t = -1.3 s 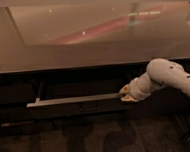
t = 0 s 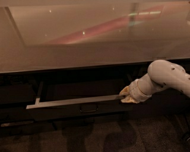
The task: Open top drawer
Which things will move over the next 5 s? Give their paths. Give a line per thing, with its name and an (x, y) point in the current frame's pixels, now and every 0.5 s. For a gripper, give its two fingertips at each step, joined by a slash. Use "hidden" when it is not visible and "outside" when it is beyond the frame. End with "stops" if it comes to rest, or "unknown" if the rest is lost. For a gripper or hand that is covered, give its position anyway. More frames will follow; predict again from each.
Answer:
dark drawer with metal handle: (86, 88) (86, 87) (85, 87) (85, 87) (85, 87) (85, 87) (85, 87) (86, 88) (86, 90) (86, 93) (87, 97)
robot gripper: (120, 94)/(121, 101) (120, 96)/(121, 100) (121, 94)/(122, 96) (121, 89)/(122, 91) (122, 84)/(123, 86) (123, 88)/(125, 90) (123, 90)/(124, 92) (123, 91)/(124, 93) (122, 93)/(123, 96) (122, 95)/(123, 98) (121, 100)/(122, 102)

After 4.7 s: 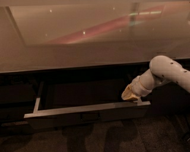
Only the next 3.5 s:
dark drawer with metal handle: (86, 94) (87, 98) (88, 108) (88, 108) (88, 108) (88, 108) (89, 111) (90, 115)
green snack bag: hidden hidden (83, 72) (83, 72) (83, 72) (83, 72) (84, 74) (84, 77)
robot gripper: (121, 96)/(123, 99) (121, 102)/(122, 104) (122, 114)/(123, 117) (121, 112)/(123, 115) (121, 108)/(122, 111) (121, 108)/(122, 111) (120, 103)/(125, 117) (120, 95)/(129, 125)

